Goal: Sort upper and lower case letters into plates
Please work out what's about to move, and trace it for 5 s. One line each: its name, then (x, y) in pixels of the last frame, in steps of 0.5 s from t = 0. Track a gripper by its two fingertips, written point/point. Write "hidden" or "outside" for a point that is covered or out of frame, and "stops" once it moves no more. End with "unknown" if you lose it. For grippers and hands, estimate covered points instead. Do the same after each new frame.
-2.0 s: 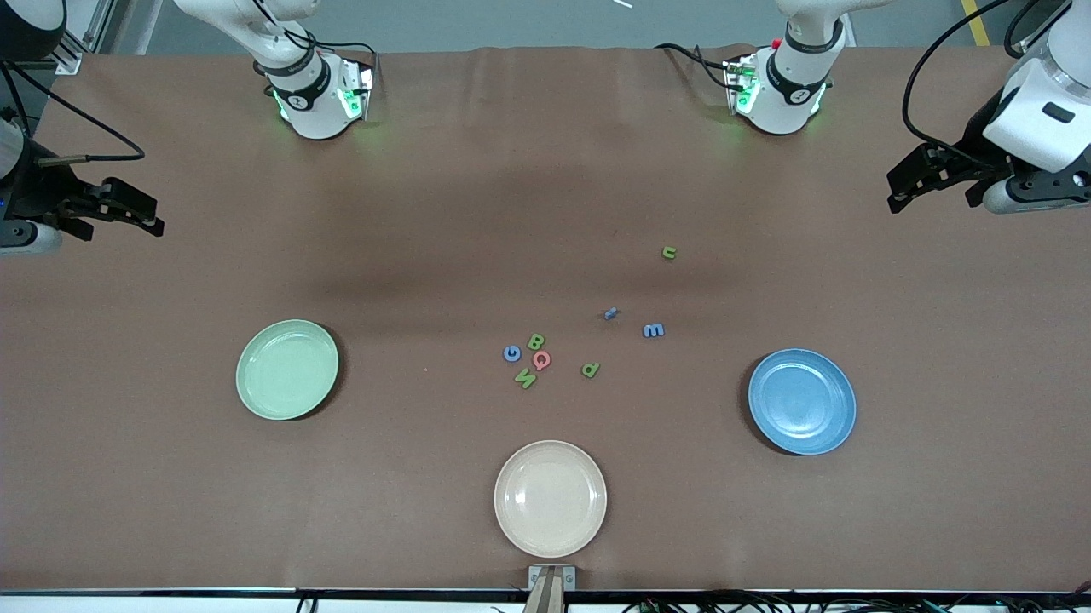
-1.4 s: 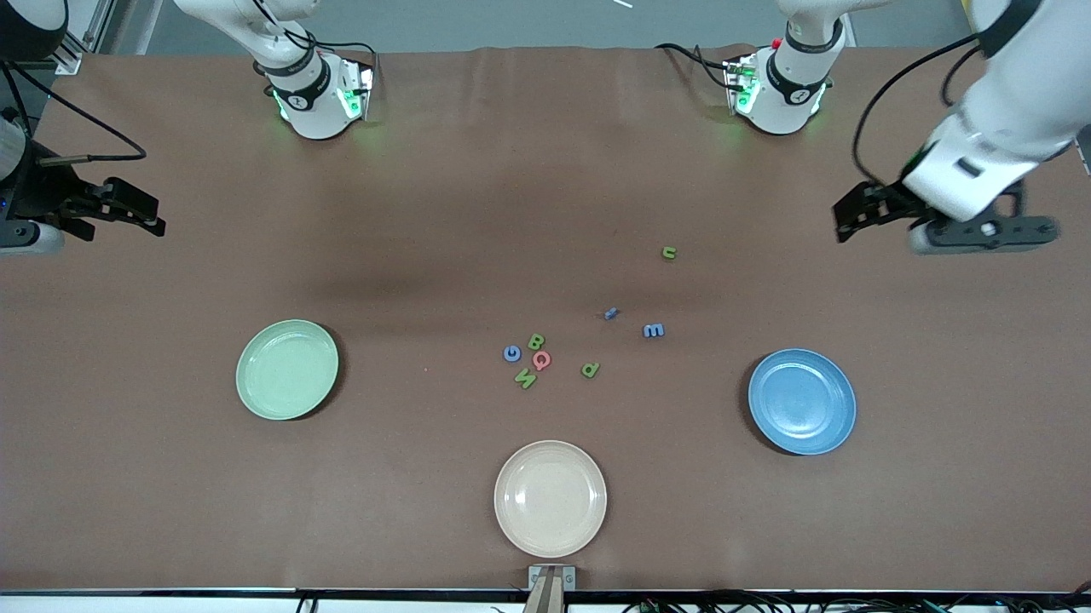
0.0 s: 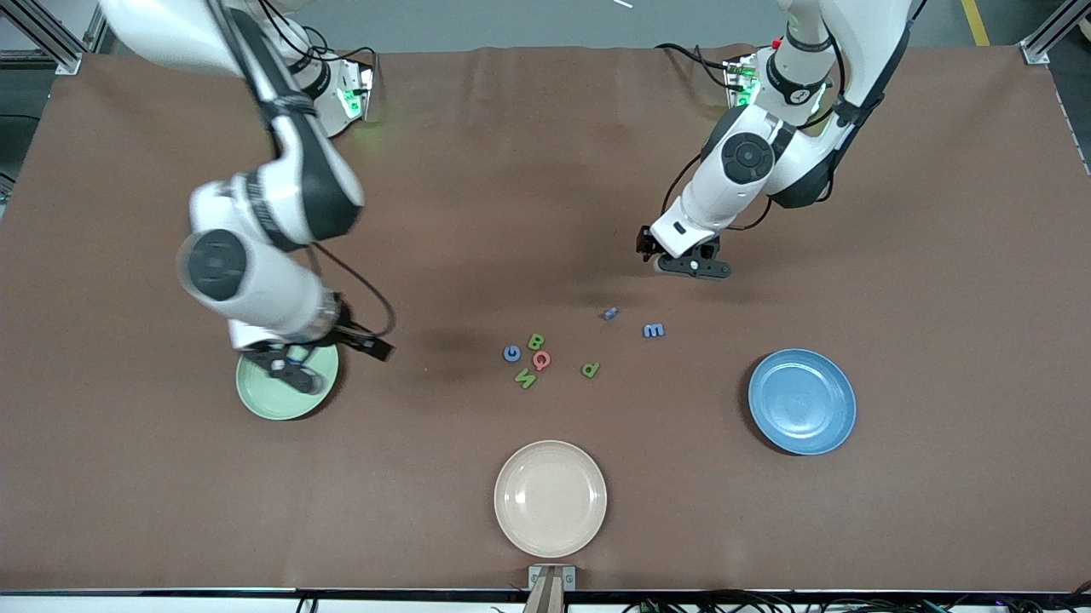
green letter N: (525, 378) (525, 378) (525, 378) (525, 378) (525, 378) hidden hidden hidden hidden (312, 348) (312, 349)
robot's left gripper: (646, 259)/(680, 263) (647, 259)/(677, 263) (648, 260)/(677, 263) (649, 258)/(675, 261) (651, 254)/(676, 257) (655, 253)/(668, 255) (664, 285)/(677, 287) (765, 366)/(779, 368) (799, 416)/(815, 419) (774, 409)/(822, 417) (688, 372)/(736, 374)
robot's right gripper: (337, 327)/(381, 350) (458, 326)/(489, 357) (496, 357)/(515, 380) (510, 367)/(529, 389) (520, 375)/(531, 387) (485, 375)/(497, 385) (360, 370)/(375, 377) (296, 347)/(310, 351) (299, 337)/(313, 341) (289, 339)/(316, 347) (365, 335)/(402, 356)

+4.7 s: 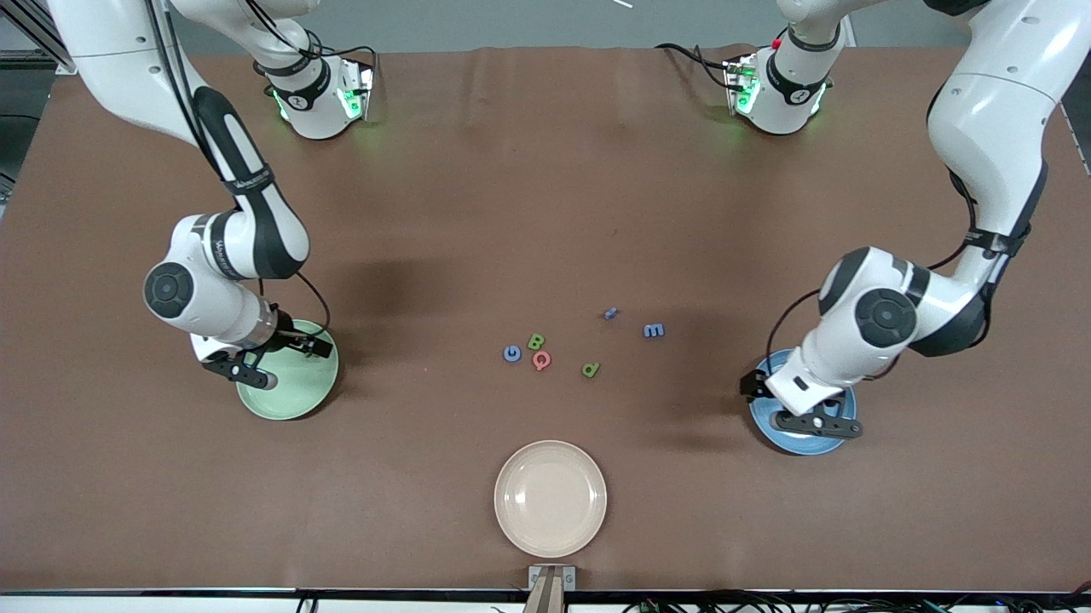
blue letter G: (511, 352) (511, 352) (511, 352) hidden hidden hidden (362, 372) (290, 358) hidden hidden (278, 351)
blue lowercase m: (653, 330) (653, 330) hidden hidden hidden hidden hidden hidden hidden (784, 410) (784, 410)
robot's left gripper: (750, 399)/(799, 405) (658, 356)/(704, 357) (643, 333)/(684, 333) (639, 330)/(674, 329) (639, 330)/(667, 330) (650, 341)/(669, 341) (701, 393)/(721, 392) (776, 414)/(797, 415) (774, 407)/(817, 408) (702, 373)/(750, 367) (620, 343)/(660, 329)
robot's right gripper: (293, 340)/(328, 352) (406, 332)/(441, 356) (479, 336)/(508, 366) (495, 345)/(519, 374) (504, 352)/(516, 367) (480, 363)/(491, 374) (346, 376)/(361, 384) (277, 360)/(292, 365) (269, 353)/(284, 356) (281, 353)/(319, 367) (403, 333)/(440, 357)

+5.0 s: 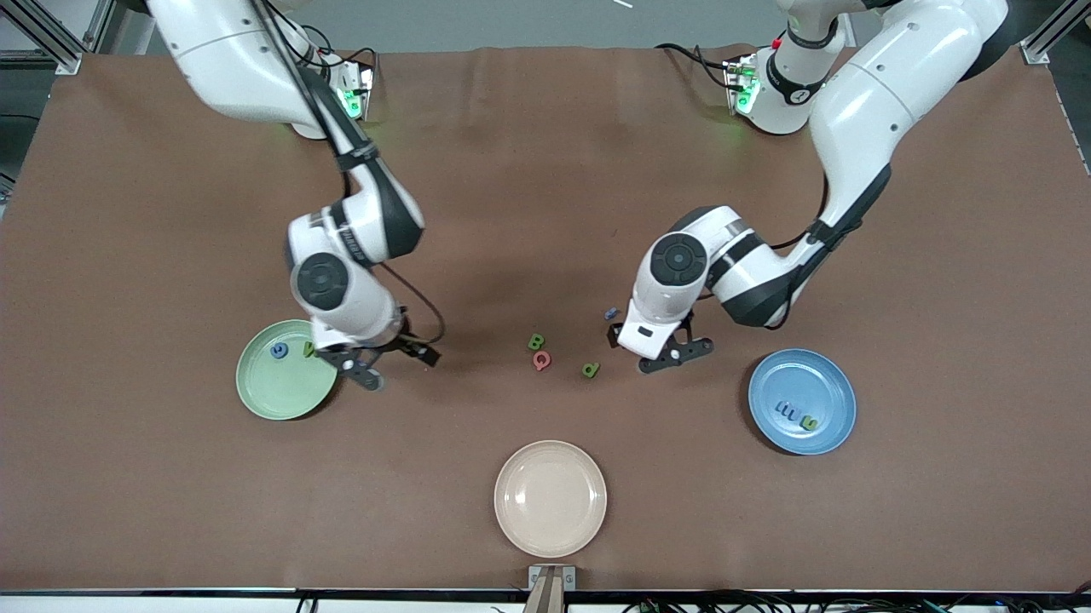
green letter B: (535, 341) (535, 341) (535, 341) (535, 341) (527, 345) (476, 373) hidden (312, 376) hidden hidden (310, 375)
blue lowercase x: (610, 313) hidden hidden hidden hidden hidden hidden hidden hidden (803, 395) (803, 395)
robot's left gripper: (624, 344)/(665, 330) (597, 333)/(629, 315) (598, 327)/(624, 312) (598, 323)/(620, 311) (604, 323)/(615, 317) (659, 372)/(671, 366) (746, 407)/(760, 404) (780, 410)/(802, 406) (715, 404)/(761, 392) (628, 391)/(668, 372) (590, 391)/(620, 366)
robot's right gripper: (394, 334)/(431, 358) (490, 325)/(528, 346) (513, 324)/(550, 341) (518, 329)/(545, 342) (526, 337)/(538, 343) (459, 369)/(471, 373) (338, 375)/(352, 377) (303, 372)/(316, 373) (299, 370)/(323, 371) (358, 360)/(400, 376) (476, 342)/(514, 364)

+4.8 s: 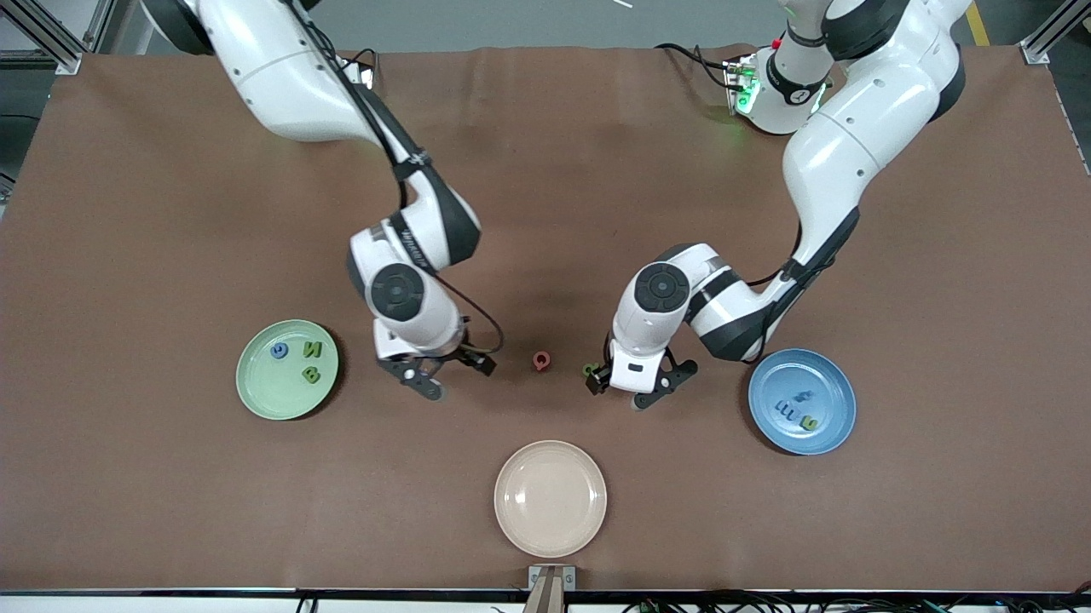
red letter Q: (540, 359) hidden hidden hidden hidden hidden hidden (283, 378) stops
green lowercase p: (590, 368) hidden hidden hidden hidden hidden hidden hidden hidden (789, 429) (789, 429)
robot's left gripper: (601, 389)/(634, 367) (580, 392)/(606, 365) (580, 388)/(604, 362) (581, 383)/(603, 358) (582, 378)/(596, 363) (593, 389)/(605, 376) (661, 417)/(676, 406) (744, 419)/(762, 411) (789, 417)/(808, 409) (804, 430)/(854, 413) (865, 418)/(928, 401)
robot's right gripper: (444, 342)/(482, 366) (508, 347)/(546, 367) (517, 352)/(553, 369) (525, 356)/(549, 367) (518, 365)/(533, 371) (374, 390)/(392, 393) (258, 388)/(276, 387) (270, 381)/(287, 380) (265, 380)/(293, 377) (229, 366)/(276, 365) (163, 315)/(218, 315)

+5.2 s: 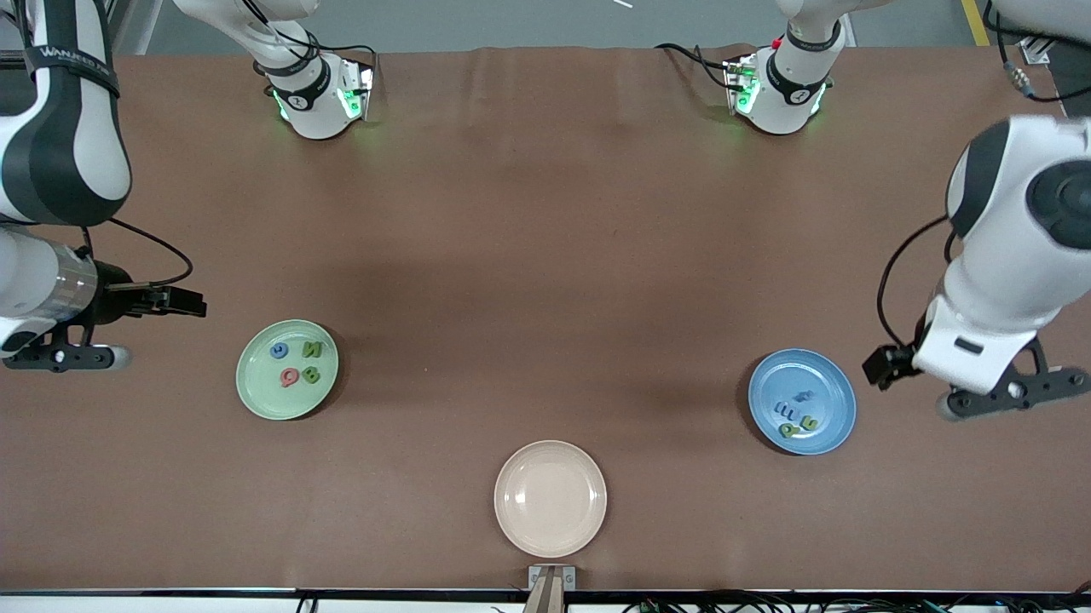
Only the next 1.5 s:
robot's left gripper: (881, 388)/(951, 373) (889, 310)/(963, 300) (895, 244)/(966, 238) (887, 206)/(959, 203)
robot's right gripper: (145, 311)/(203, 311) (118, 315)/(179, 315) (114, 295)/(176, 295) (108, 271)/(171, 270)

